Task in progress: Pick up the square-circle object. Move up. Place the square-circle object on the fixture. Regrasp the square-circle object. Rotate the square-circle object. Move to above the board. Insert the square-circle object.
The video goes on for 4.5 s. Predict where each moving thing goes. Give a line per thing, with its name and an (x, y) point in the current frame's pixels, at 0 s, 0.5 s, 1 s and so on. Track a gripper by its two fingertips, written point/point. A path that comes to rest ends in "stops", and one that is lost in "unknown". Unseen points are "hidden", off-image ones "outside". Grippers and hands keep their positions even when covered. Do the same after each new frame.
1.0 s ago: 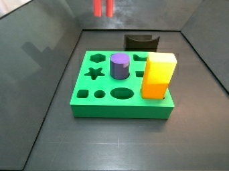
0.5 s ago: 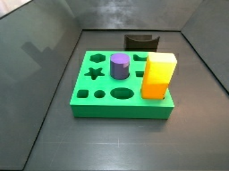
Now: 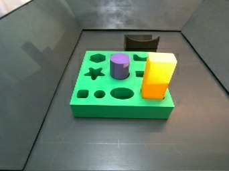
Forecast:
red two-pronged square-circle object: hidden hidden hidden (93, 0) (90, 29) (90, 55) (90, 69) (87, 73) (89, 75) (97, 85)
green board with shaped holes: (122, 84) (122, 84) (122, 84) (122, 84) (122, 84) (122, 84) (122, 84) (122, 84) (122, 84) (128, 82)
purple cylinder: (120, 67) (120, 67) (120, 67) (120, 67) (120, 67) (120, 67) (120, 67) (120, 67) (120, 67) (125, 66)
yellow rectangular block: (158, 76) (158, 76) (158, 76) (158, 76) (158, 76) (158, 76) (158, 76) (158, 76) (158, 76) (164, 74)
gripper: outside outside outside outside (103, 33)/(83, 32) (101, 59)/(83, 58) (101, 75)/(84, 74) (98, 76)/(80, 75) (100, 78)/(83, 77) (107, 88)/(92, 87)

